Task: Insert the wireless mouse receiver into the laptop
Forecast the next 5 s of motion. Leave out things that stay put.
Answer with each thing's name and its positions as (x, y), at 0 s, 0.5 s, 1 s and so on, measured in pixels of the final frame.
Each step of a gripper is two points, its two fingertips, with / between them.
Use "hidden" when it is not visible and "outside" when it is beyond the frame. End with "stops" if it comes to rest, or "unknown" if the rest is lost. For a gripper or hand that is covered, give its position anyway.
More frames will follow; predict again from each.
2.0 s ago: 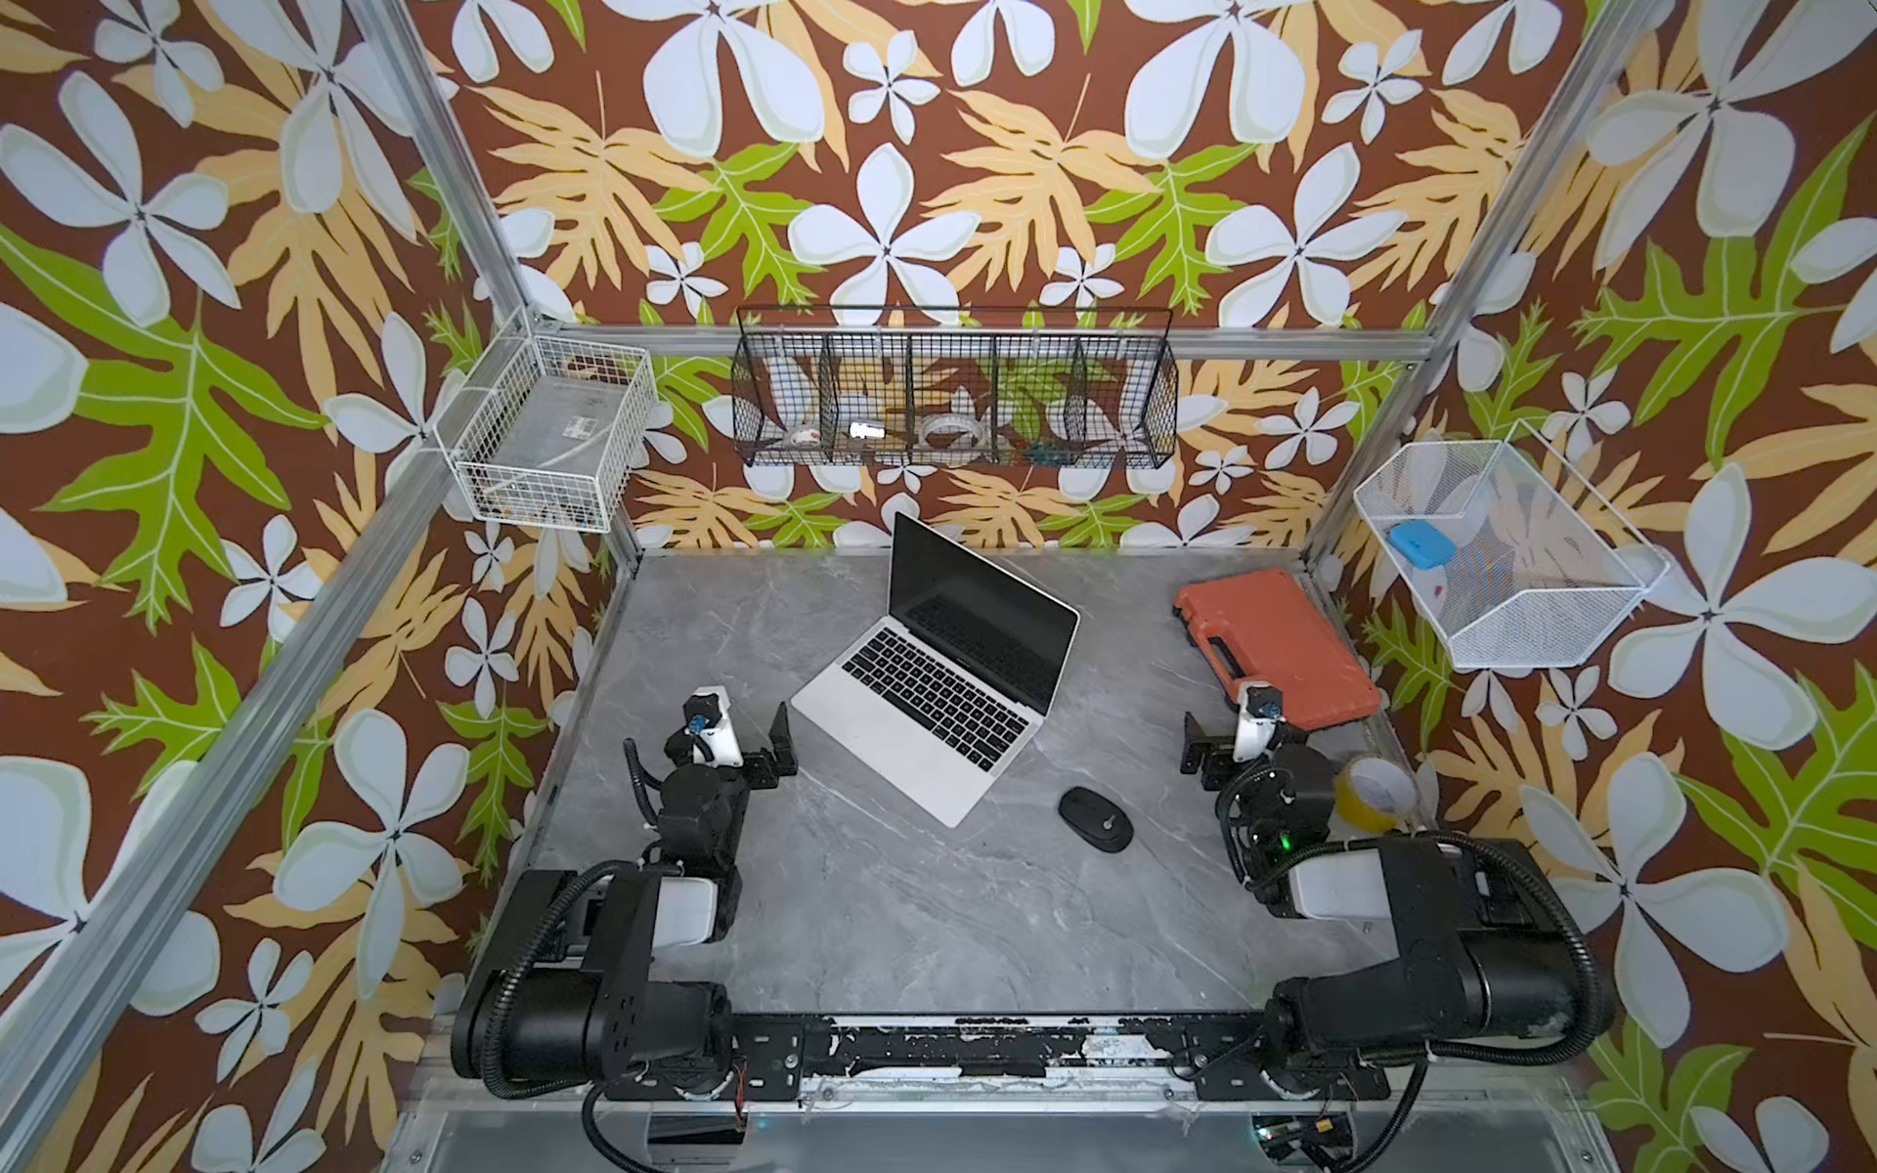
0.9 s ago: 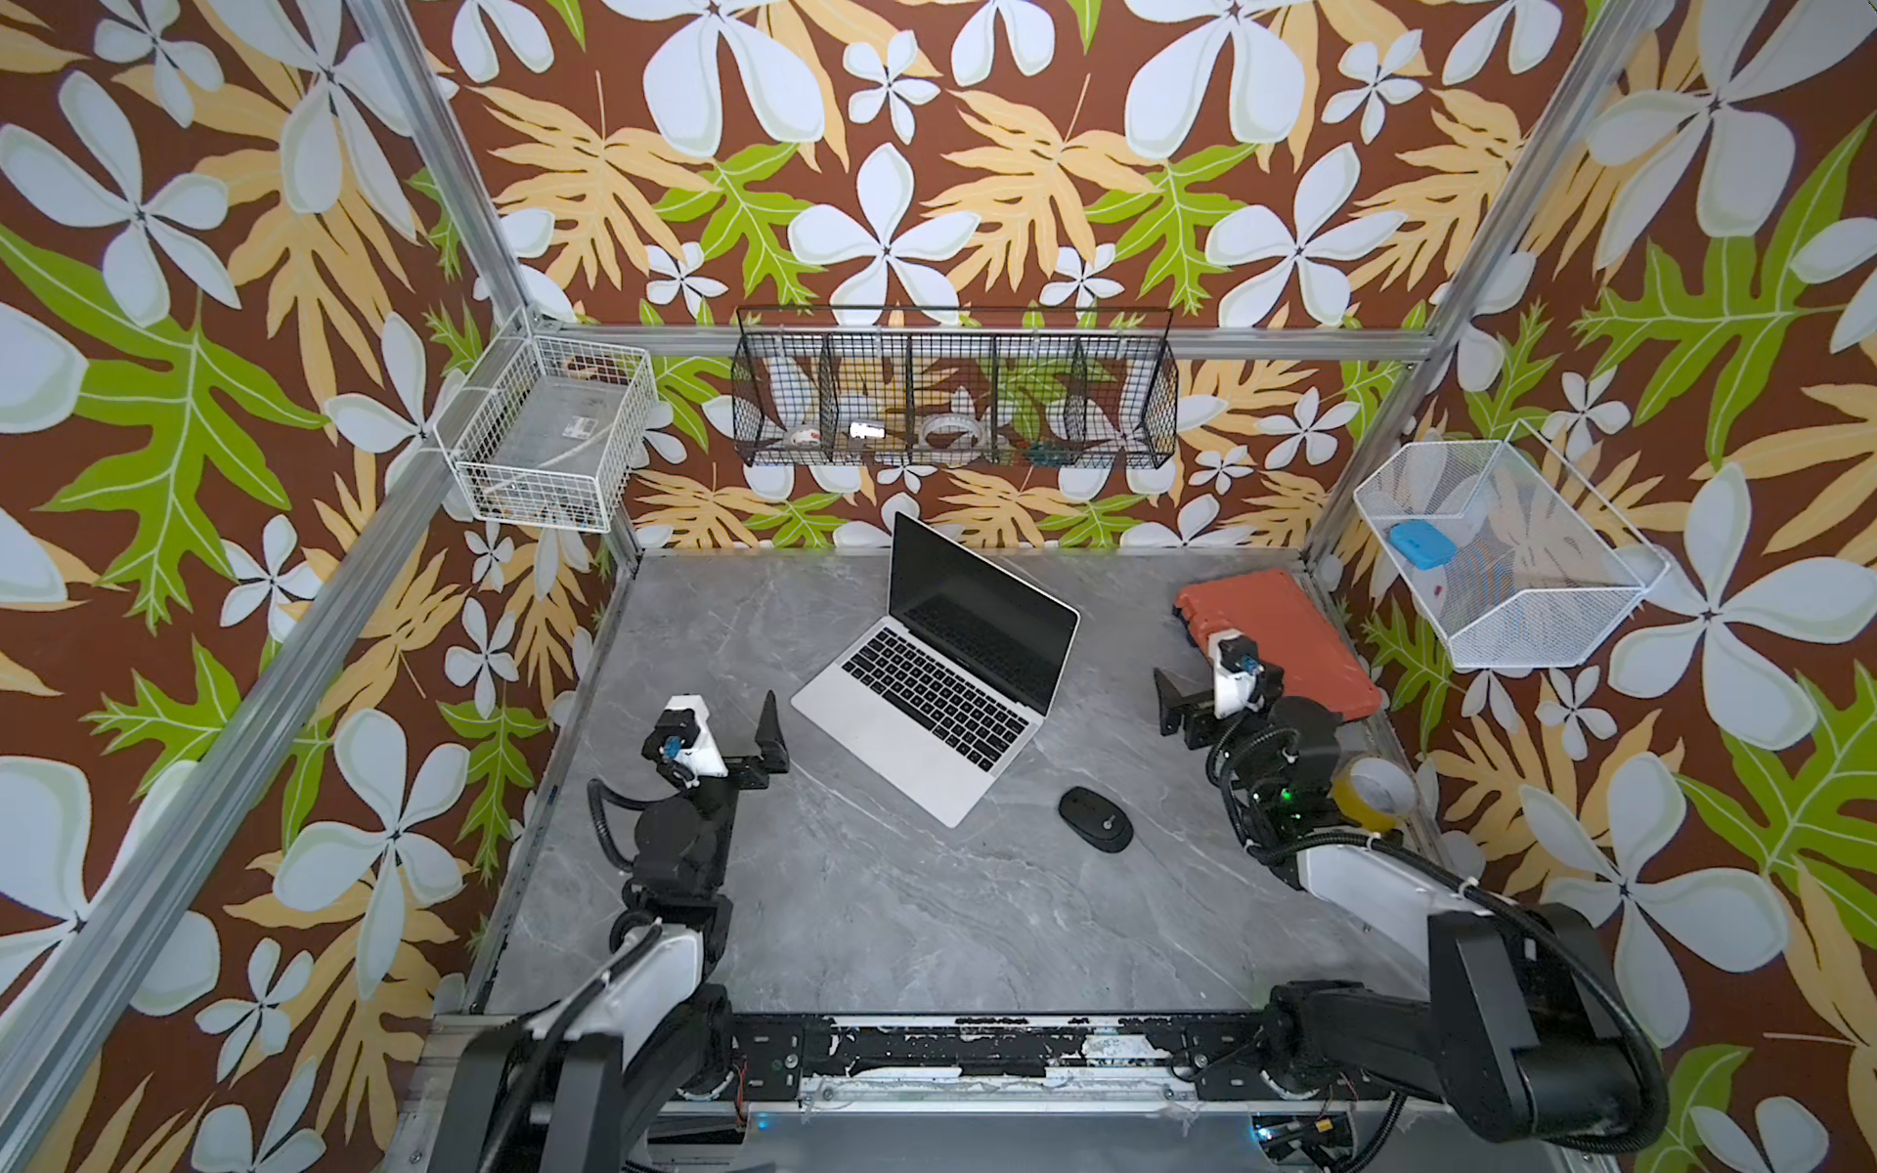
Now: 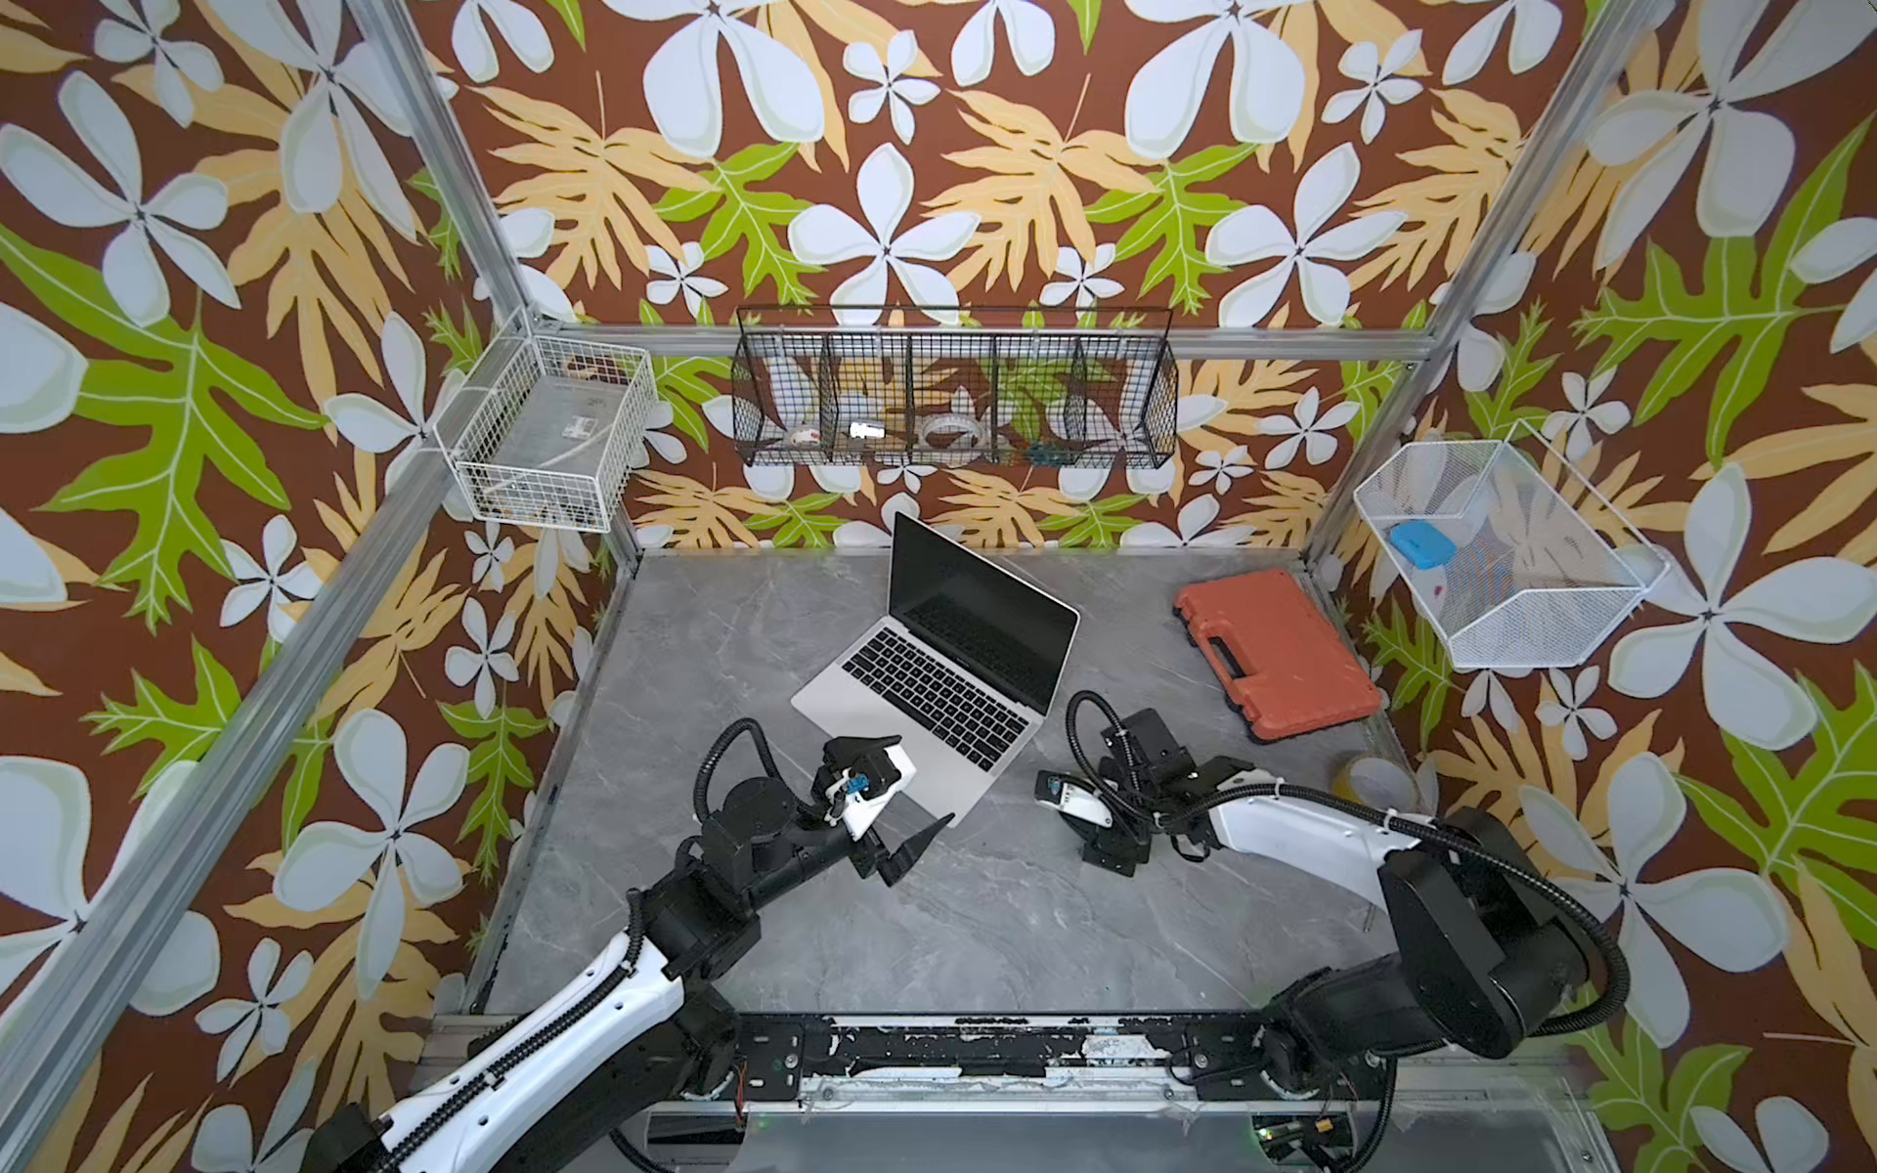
black wireless mouse: (1094, 818) (1113, 800) (1132, 782) (1148, 778) (1156, 793) (1151, 805) (1076, 840) (1041, 866) (1041, 868) (1044, 868) (987, 838)
robot's left gripper: (899, 740)/(950, 814) (953, 809)/(972, 882) (957, 801)/(979, 880) (957, 801)/(978, 885) (960, 803)/(980, 887) (962, 802)/(981, 887) (989, 839)/(992, 905) (1023, 848)/(1018, 900) (1029, 861)/(1022, 897) (1028, 865)/(1026, 884) (974, 833)/(983, 844)
robot's right gripper: (1086, 852)/(1097, 793) (1066, 830)/(1068, 810) (1121, 795)/(1130, 742) (1134, 798)/(1136, 739) (1147, 829)/(1147, 772) (1163, 821)/(1163, 789) (1072, 867)/(1065, 827) (1040, 895)/(1026, 856) (1045, 905)/(1029, 866) (1052, 913)/(1033, 858) (1034, 795)/(1083, 758)

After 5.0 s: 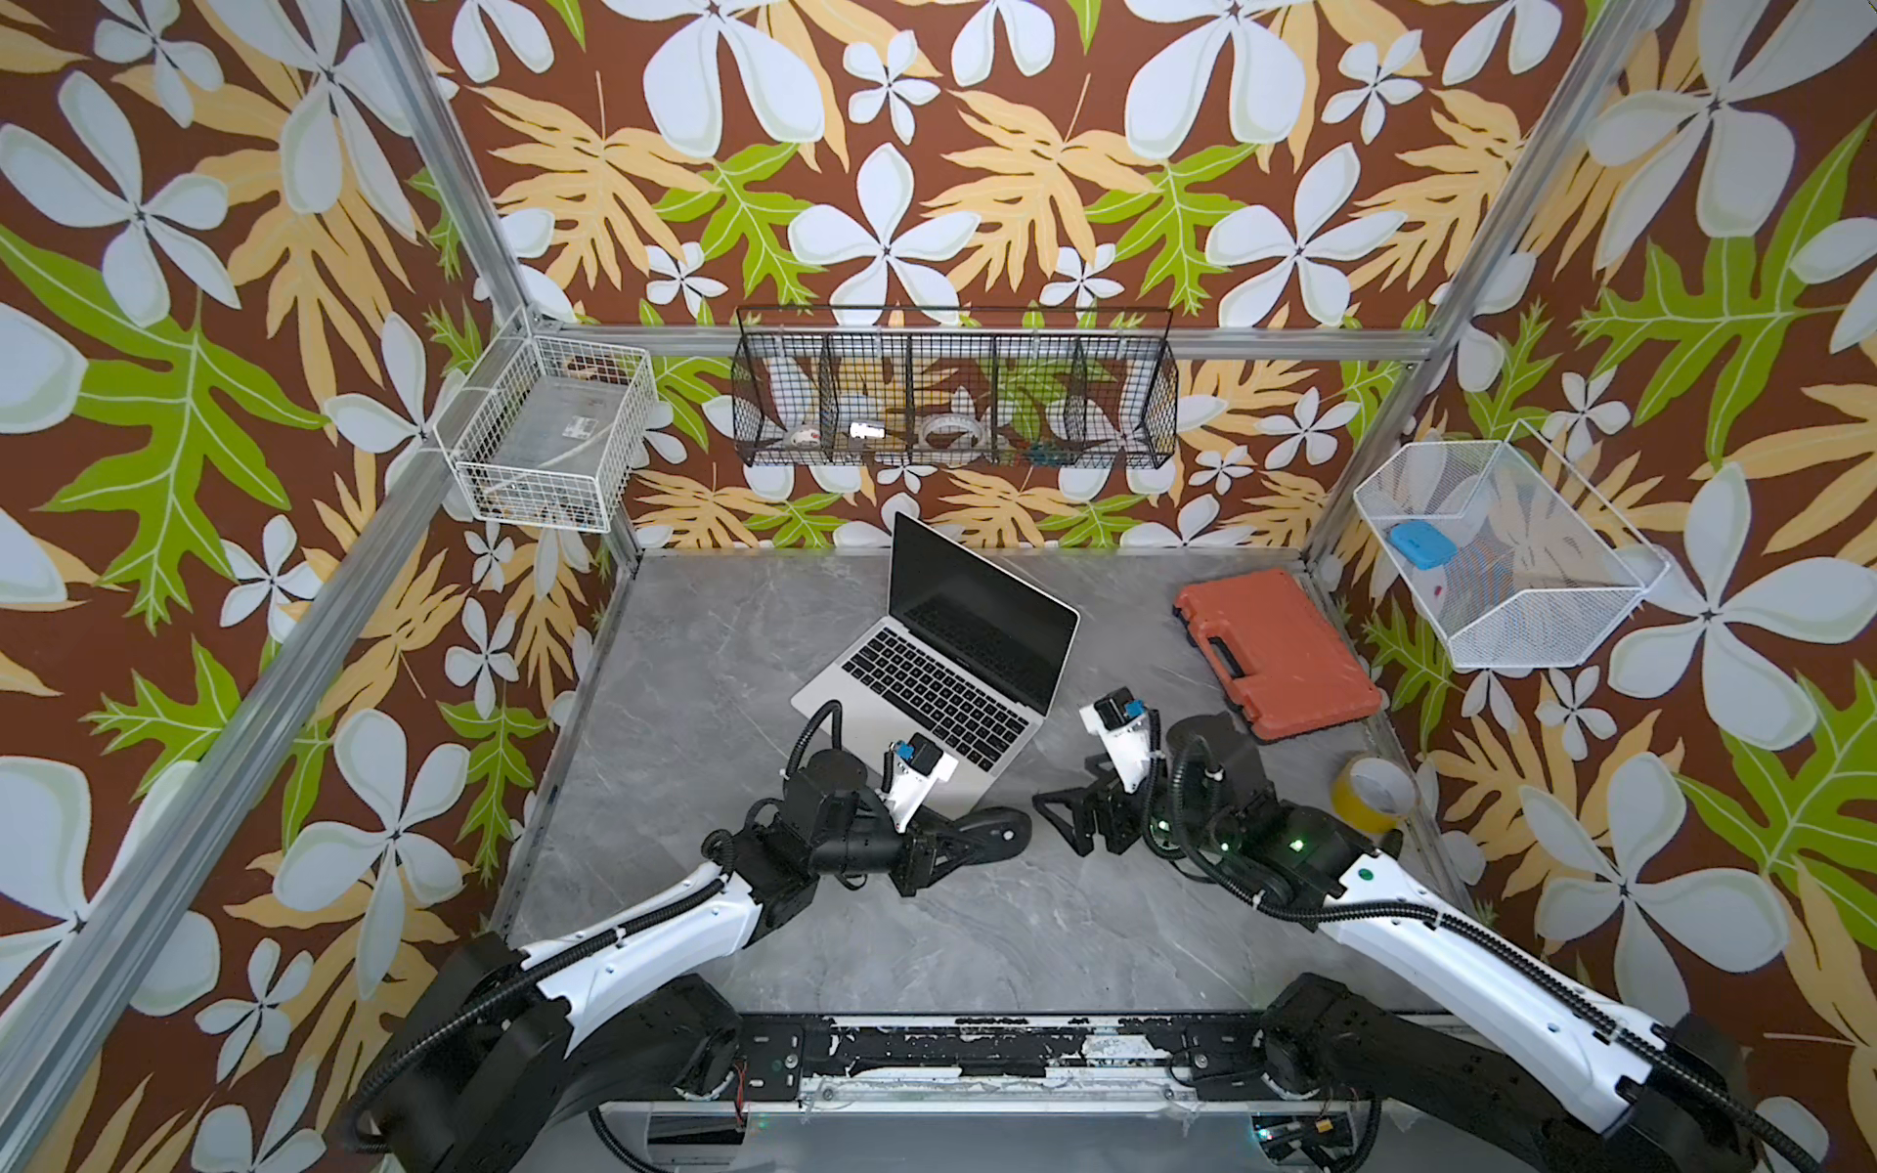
black wireless mouse: (982, 836) (989, 847) (985, 847) (971, 830) (963, 837) (972, 861) (973, 877) (968, 866) (964, 848) (960, 834) (957, 819)
black mouse battery cover: (1012, 830) (1018, 845) (1017, 847) (1000, 824) (993, 834) (1001, 861) (1002, 883) (999, 874) (996, 858) (1014, 859) (1059, 877)
robot's left gripper: (975, 836)/(983, 846) (985, 853)/(992, 858) (977, 850)/(985, 855) (963, 835)/(972, 838) (952, 844)/(962, 846) (966, 861)/(973, 866) (965, 887)/(970, 892) (980, 830)/(981, 846) (976, 818)/(979, 830) (976, 811)/(979, 816) (958, 799)/(964, 798)
robot's right gripper: (1035, 803)/(1083, 769) (1001, 866)/(1033, 837) (1011, 864)/(1024, 852) (1053, 843)/(1055, 841) (1063, 863)/(1102, 849) (984, 872)/(1013, 836) (990, 893)/(992, 890) (989, 862)/(992, 852) (984, 847)/(986, 838) (983, 832)/(987, 824) (1021, 791)/(1034, 796)

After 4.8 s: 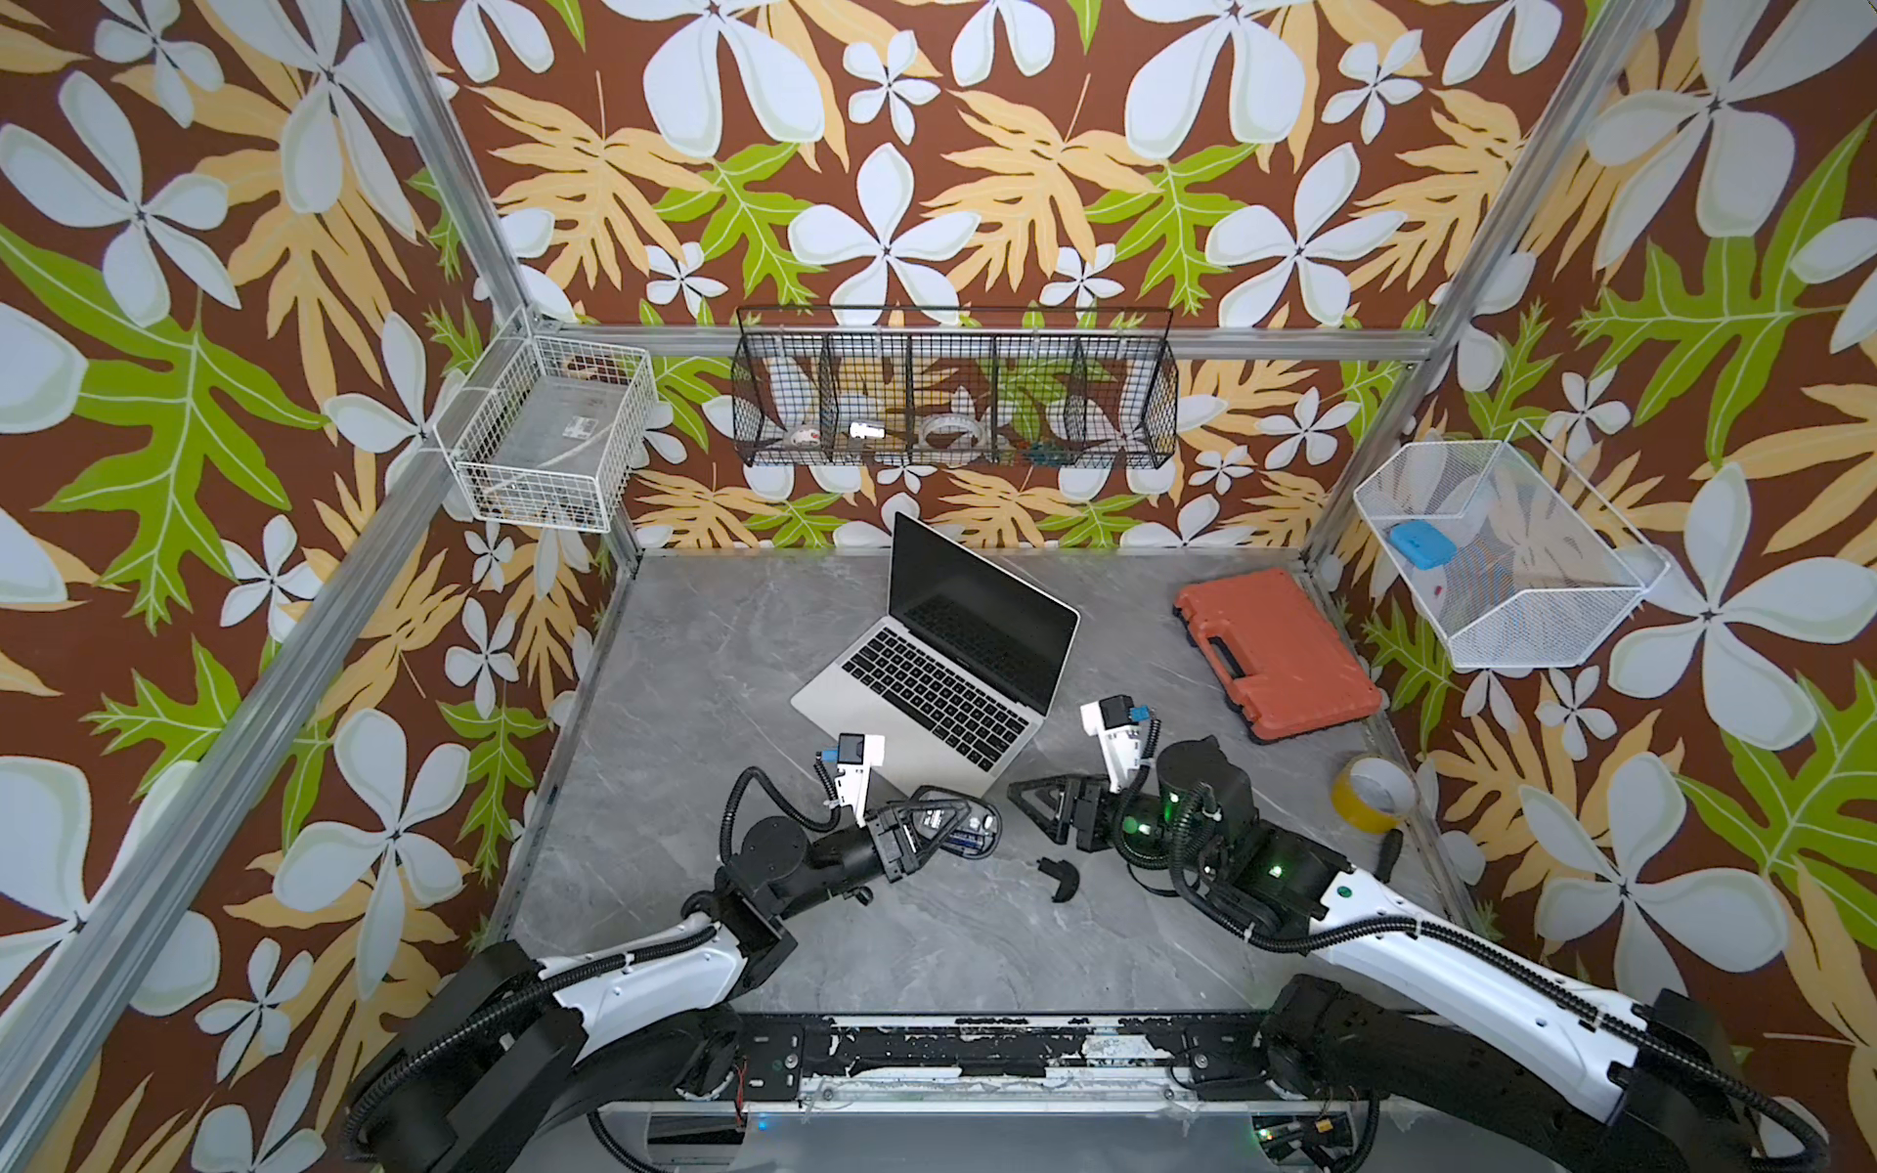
small USB receiver: (980, 827) (985, 812) (985, 807) (985, 806) (980, 806) (977, 798) (977, 790) (978, 787) (981, 787) (998, 833) (1016, 921)
robot's right gripper: (1011, 790)/(1036, 790) (997, 790)/(1007, 794) (994, 800)/(1005, 804) (994, 802)/(1002, 805) (979, 803)/(988, 807) (970, 789)/(977, 795) (972, 778)/(979, 785) (975, 772)/(981, 779) (979, 775)/(985, 782) (975, 769)/(978, 774) (988, 756)/(994, 762)

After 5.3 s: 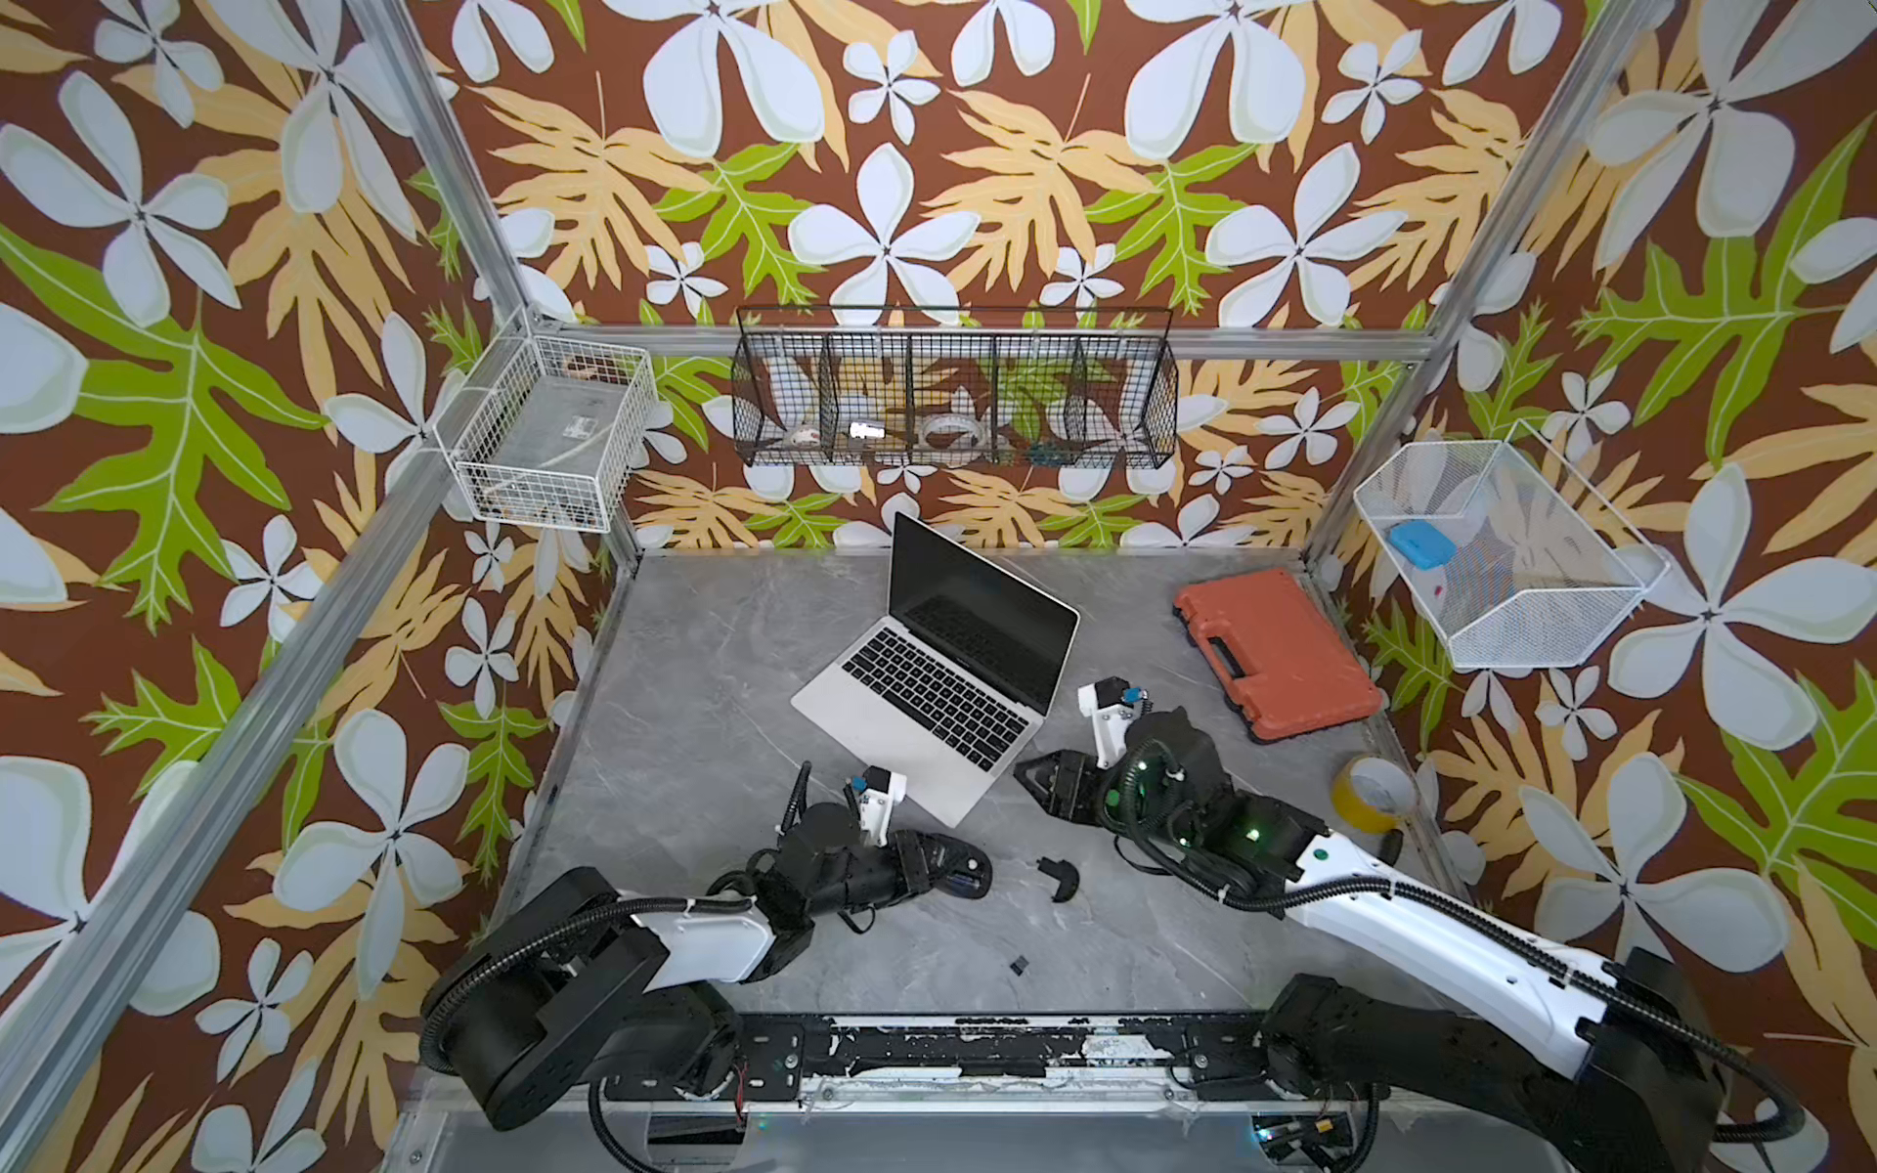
black wireless mouse: (950, 865) (930, 891) stops
robot's left gripper: (955, 857)/(965, 852) (911, 876)/(950, 868) (836, 794)/(888, 782) (822, 791)/(877, 785) (822, 790)/(878, 785) (823, 791)/(878, 786) (823, 767)/(877, 760) (816, 648)/(868, 652) (802, 659)/(856, 666) (803, 682)/(854, 688) (807, 679)/(857, 686)
robot's right gripper: (1017, 770)/(1037, 775) (1002, 922)/(1036, 911) (991, 970)/(1031, 967) (980, 963)/(1016, 959) (1001, 966)/(1027, 961) (1007, 971)/(1020, 968) (1002, 907)/(1008, 905) (1041, 789)/(1044, 785) (1046, 776)/(1048, 771) (1039, 755)/(1041, 750) (1035, 752)/(1038, 748)

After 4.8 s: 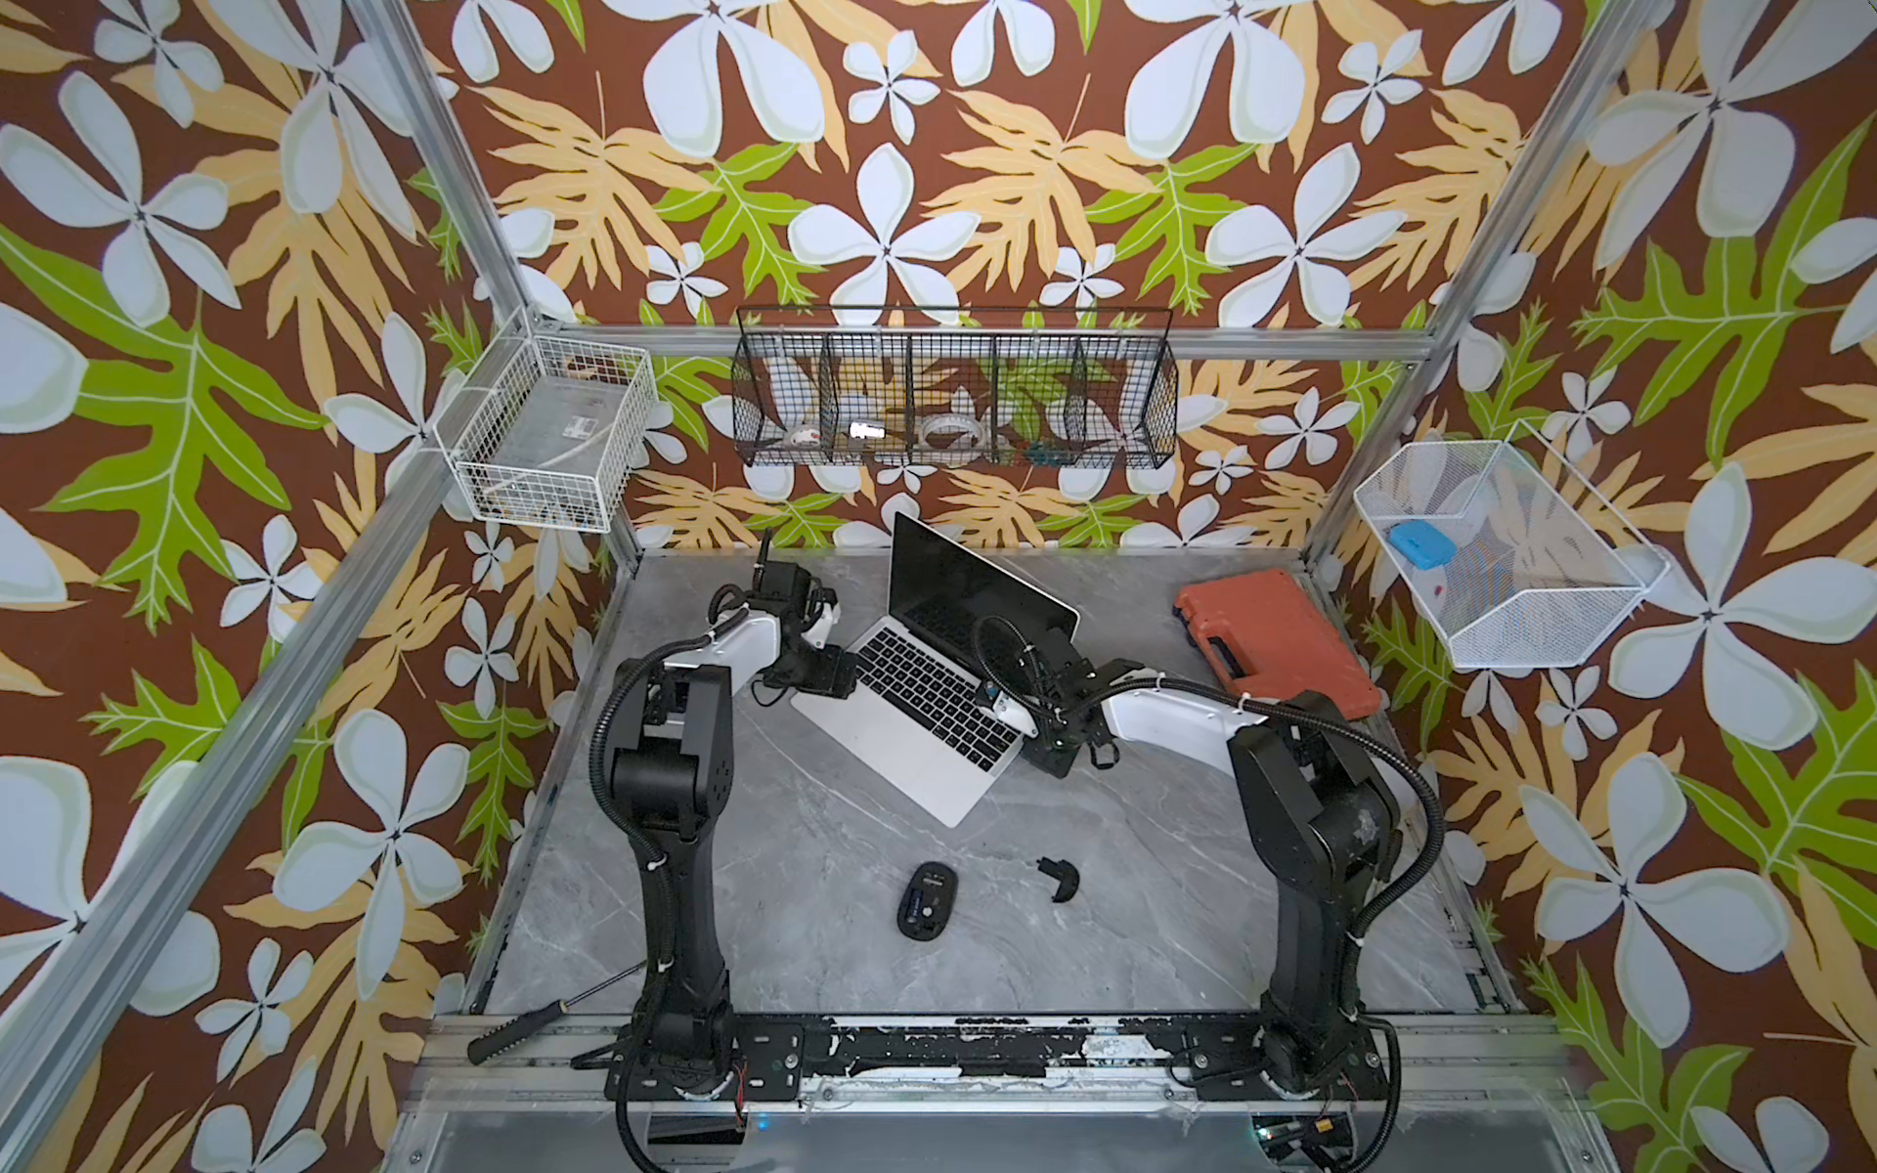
robot's left gripper: (805, 680)/(855, 688) (811, 676)/(860, 683) (811, 676)/(860, 683) (811, 676)/(860, 683) (813, 673)/(861, 681) (813, 672)/(861, 680) (812, 671)/(860, 680) (802, 672)/(854, 680) (801, 672)/(854, 679) (803, 676)/(855, 683) (824, 716)/(875, 724)
robot's right gripper: (1037, 753)/(1039, 748) (1032, 755)/(1034, 751) (1024, 755)/(1027, 751) (1023, 755)/(1027, 751) (1022, 746)/(1026, 742) (1024, 738)/(1027, 734) (1022, 734)/(1025, 730) (1018, 745)/(1050, 730) (1005, 733)/(1031, 735) (997, 720)/(1022, 721) (1076, 822)/(1103, 833)

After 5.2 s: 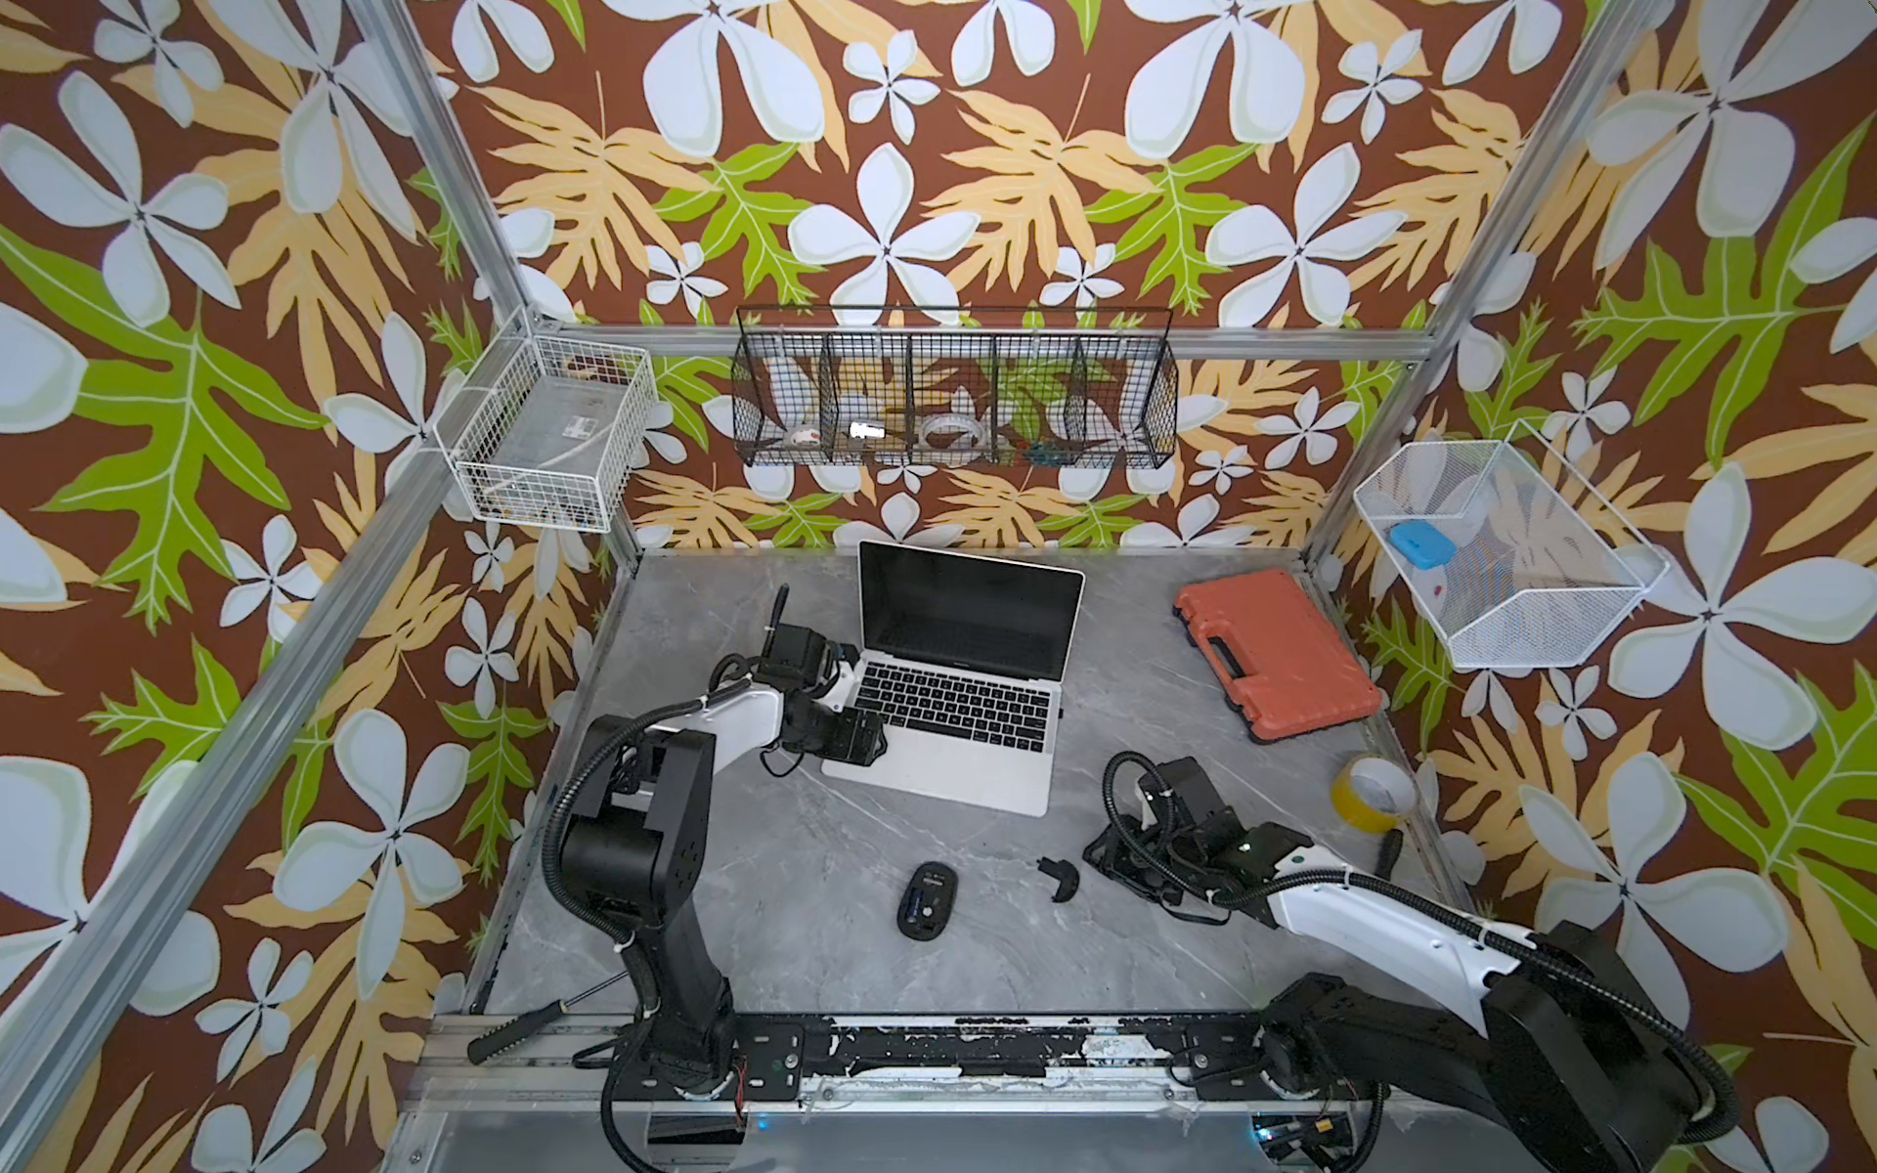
black mouse battery cover: (1059, 877) (1056, 874) (1039, 866) (1033, 865) (1029, 862) (1017, 828) (1010, 825) (1027, 849) (1051, 835) stops
robot's left gripper: (835, 745)/(887, 753) (862, 742)/(912, 774) (959, 797)/(972, 845) (1001, 814)/(1001, 857) (1002, 833)/(1001, 847) (991, 793)/(992, 797) (1015, 856)/(1016, 859) (1014, 852)/(1016, 863) (865, 757)/(908, 810) (881, 810)/(908, 873) (890, 843)/(916, 912)
robot's right gripper: (1085, 855)/(1106, 868) (1068, 878)/(1072, 880) (1054, 868)/(1054, 868) (1039, 865)/(1040, 865) (1035, 863)/(1036, 863) (1063, 800)/(1089, 817) (1025, 827)/(1039, 802) (1017, 834)/(1017, 832) (1048, 818)/(1049, 817) stops

